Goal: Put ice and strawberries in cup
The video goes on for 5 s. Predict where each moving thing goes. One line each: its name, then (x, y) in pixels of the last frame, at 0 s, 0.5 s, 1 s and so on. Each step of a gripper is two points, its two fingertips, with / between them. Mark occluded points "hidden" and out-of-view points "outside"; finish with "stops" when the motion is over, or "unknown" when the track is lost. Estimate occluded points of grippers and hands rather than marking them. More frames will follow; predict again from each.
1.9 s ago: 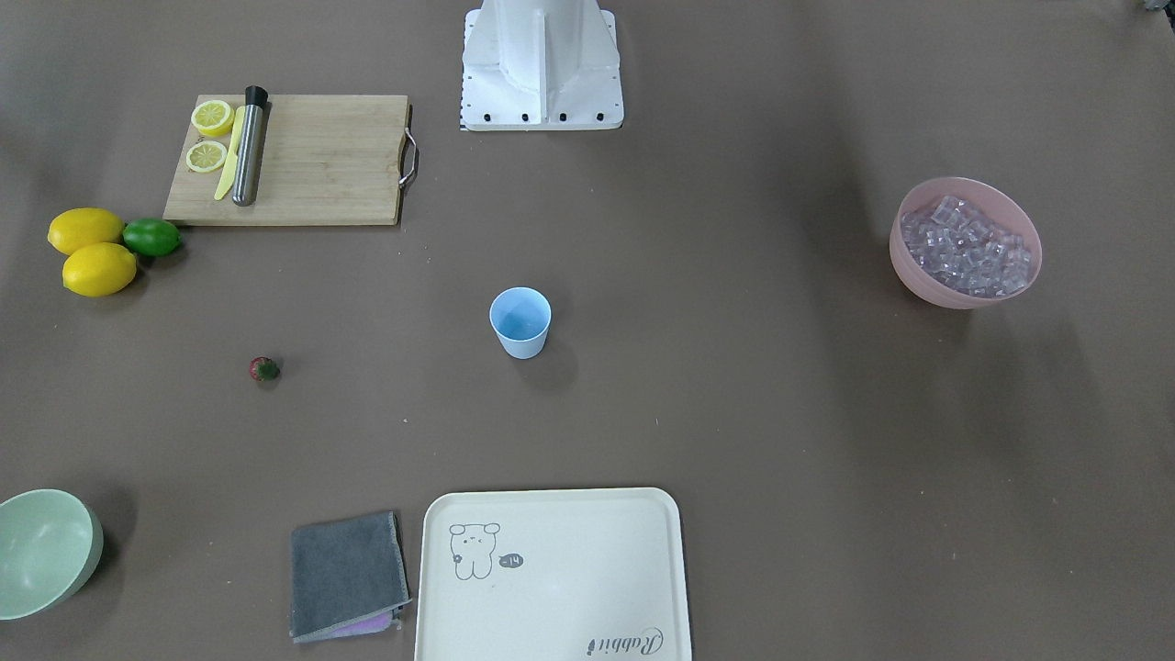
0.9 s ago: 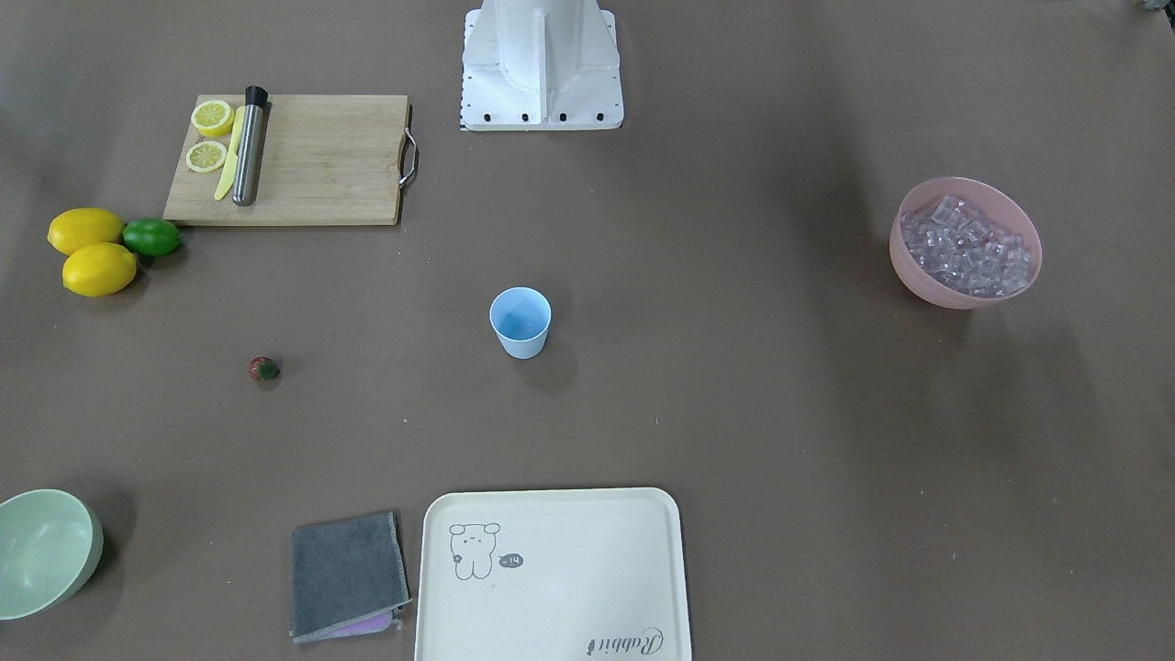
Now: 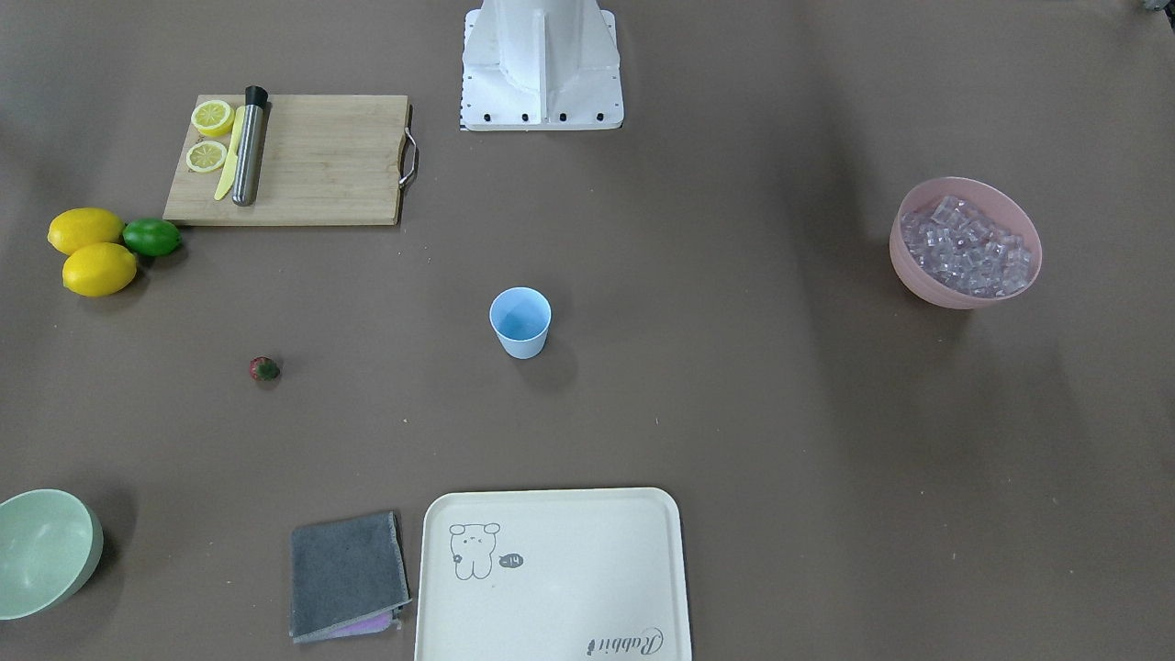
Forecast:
robot's left gripper: outside outside outside outside/(1134, 212) (1102, 249)/(1037, 229) (1037, 239)/(973, 226) (1018, 228)/(956, 215) (1005, 224)/(944, 211) (996, 223)/(936, 209) (986, 222)/(927, 207) (978, 222)/(921, 205)

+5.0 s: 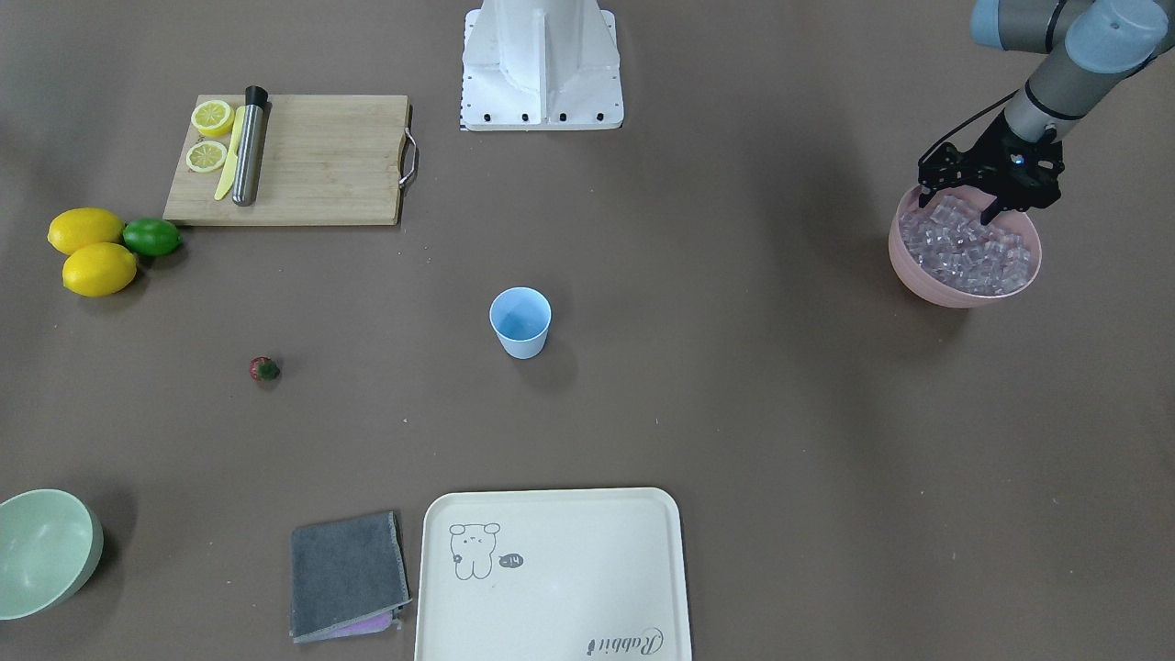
clear ice cube: (949, 211) (949, 215) (957, 214) (966, 214) (960, 217) (895, 235) (831, 253) (748, 269) (645, 282) (548, 294) (525, 301)
robot's left gripper: (978, 222)/(921, 205) (967, 224)/(928, 210) (961, 222)/(933, 212) (971, 221)/(943, 210) (988, 222)/(960, 209) (978, 244)/(950, 230) (880, 258)/(852, 247) (737, 273)/(708, 263) (629, 297)/(598, 290) (553, 294)/(521, 287) (527, 301)/(495, 295)

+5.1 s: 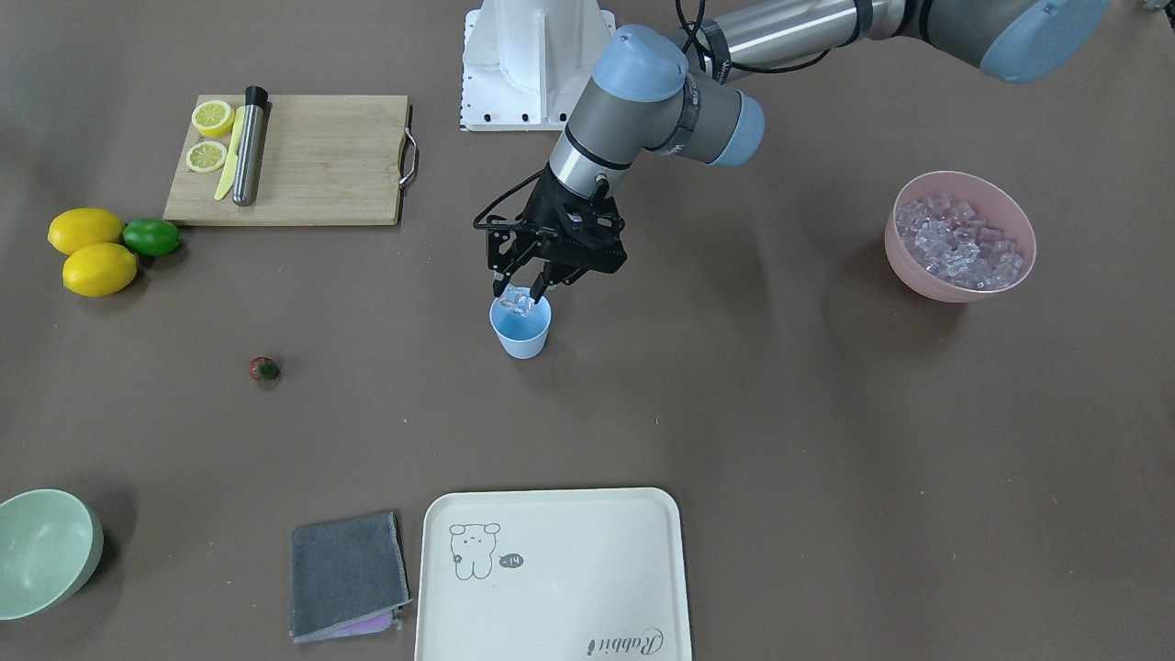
clear ice cube: (518, 303) (522, 312) (527, 322) stops
robot's left gripper: (528, 304)/(496, 298) (532, 306)/(497, 298) (561, 301)/(495, 282) (682, 270)/(611, 251) (841, 275)/(769, 255) (965, 272)/(892, 252) (1004, 260)/(938, 242) (997, 270)/(947, 255) (989, 271)/(945, 258) (981, 278)/(938, 264) (974, 279)/(934, 266)

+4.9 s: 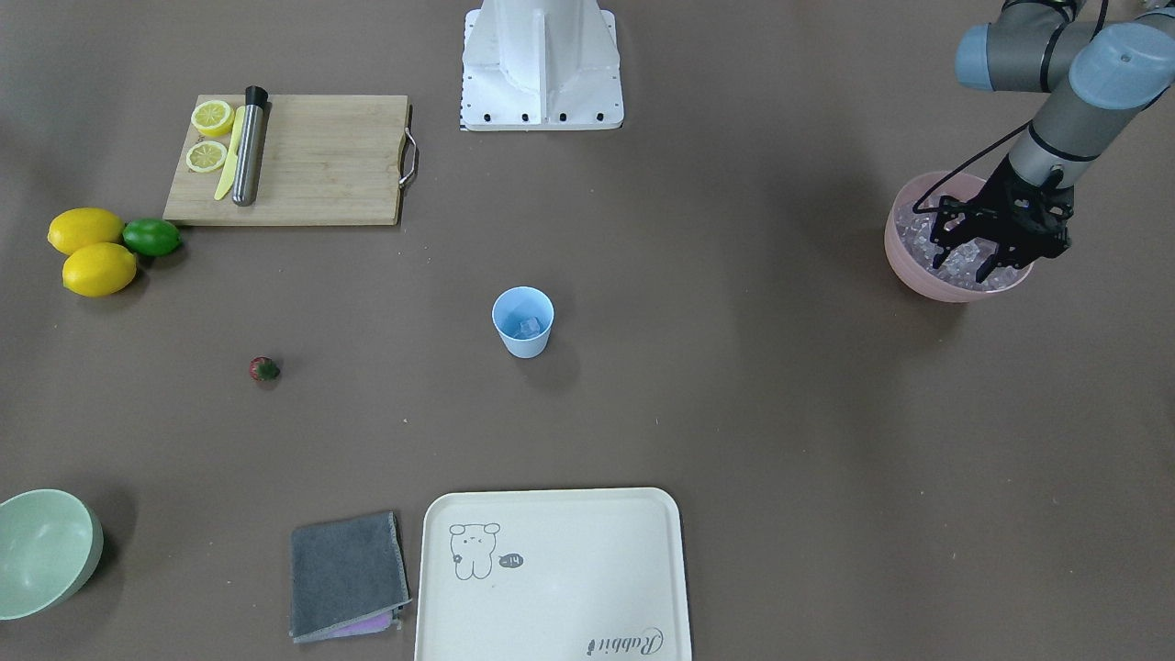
clear ice cube: (960, 264) (951, 262) (934, 259) (857, 260) (781, 260) (694, 268) (593, 286) (534, 305) (524, 317) stops
robot's left gripper: (976, 279)/(936, 266) (955, 272)/(935, 265) (949, 263)/(935, 258) (957, 261)/(942, 253) (856, 271)/(842, 264) (678, 289)/(663, 286) (580, 307)/(566, 306) (536, 321)/(522, 321) (528, 326)/(513, 325) (530, 308)/(500, 304) (629, 282)/(564, 268)

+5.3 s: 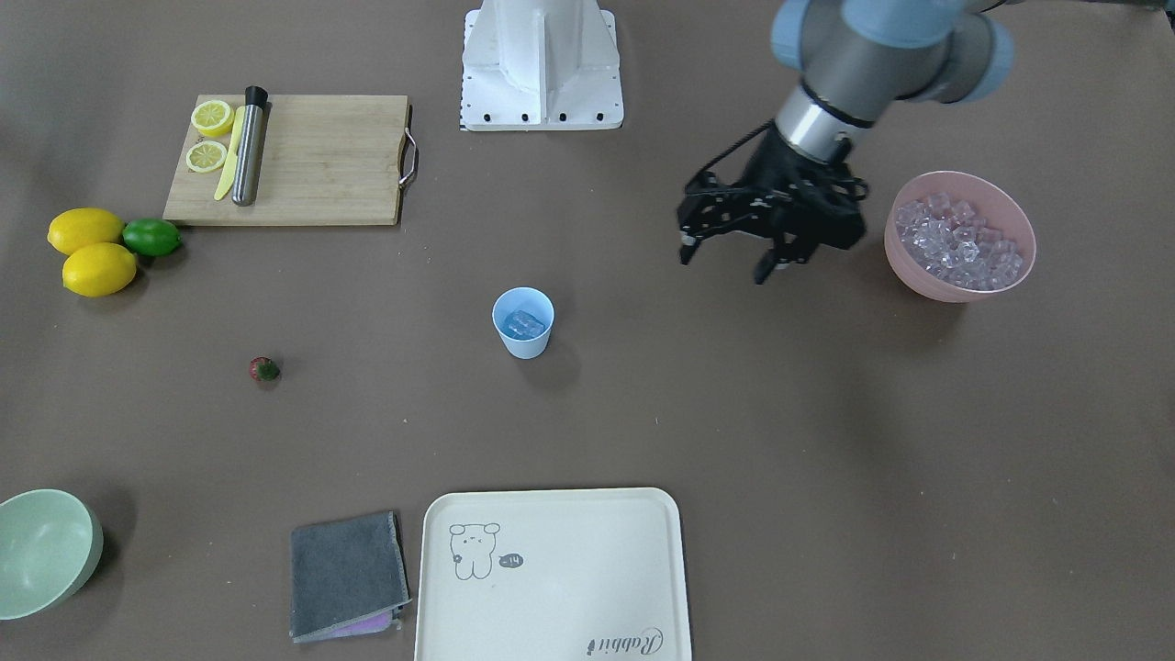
red strawberry: (264, 369) (264, 369) (264, 369) (264, 369) (264, 369) (264, 369) (266, 369) (314, 358) (362, 347) (416, 332) (481, 310)
robot's left gripper: (766, 284)/(699, 265) (1061, 288)/(988, 260) outside/(1141, 227) outside/(1157, 220) stops
robot's right gripper: outside outside outside (104, 352)/(22, 355) (239, 364)/(164, 363) (287, 365)/(217, 367) (292, 371)/(227, 374) (282, 373)/(256, 374) (336, 362)/(309, 364) (447, 330)/(418, 331) (523, 303)/(496, 303)

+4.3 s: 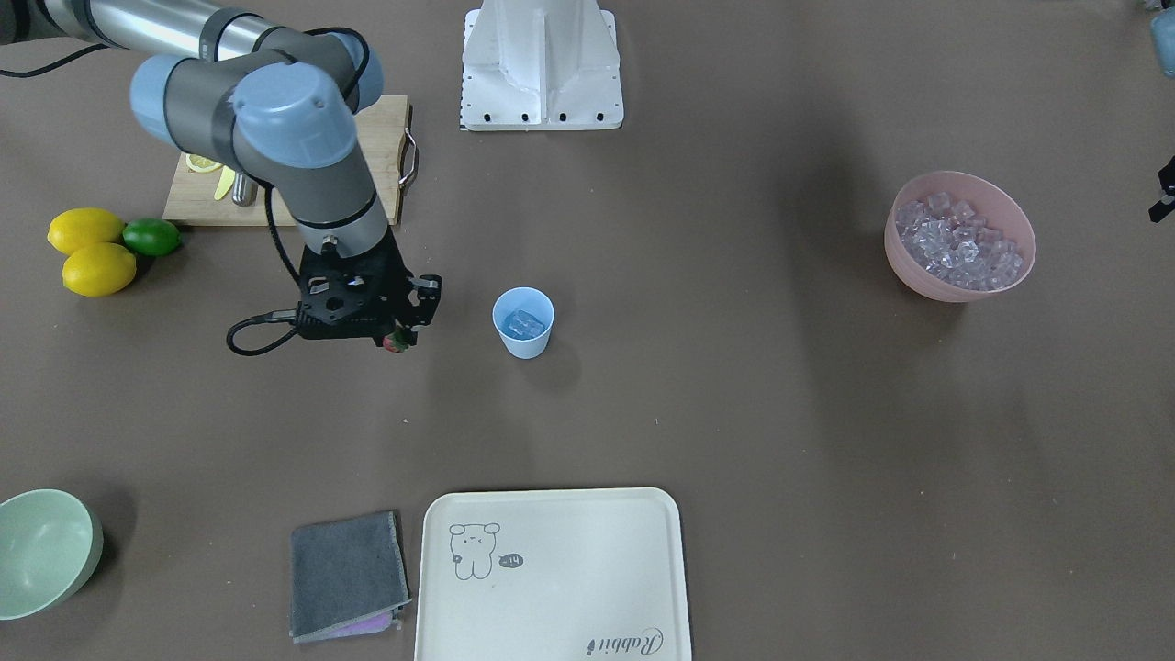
red strawberry: (395, 340) (460, 317) (518, 299) (518, 316) (518, 329) stops
robot's left gripper: outside/(1157, 218) outside/(1157, 218) outside/(1157, 218) outside/(1155, 215) outside/(1153, 204) outside outside stops
robot's right gripper: (410, 344)/(382, 346) (508, 307)/(480, 308) (535, 305)/(508, 304) (557, 297)/(493, 296) (533, 312)/(460, 312) (431, 357)/(356, 363) (193, 381)/(104, 396) outside outside outside outside

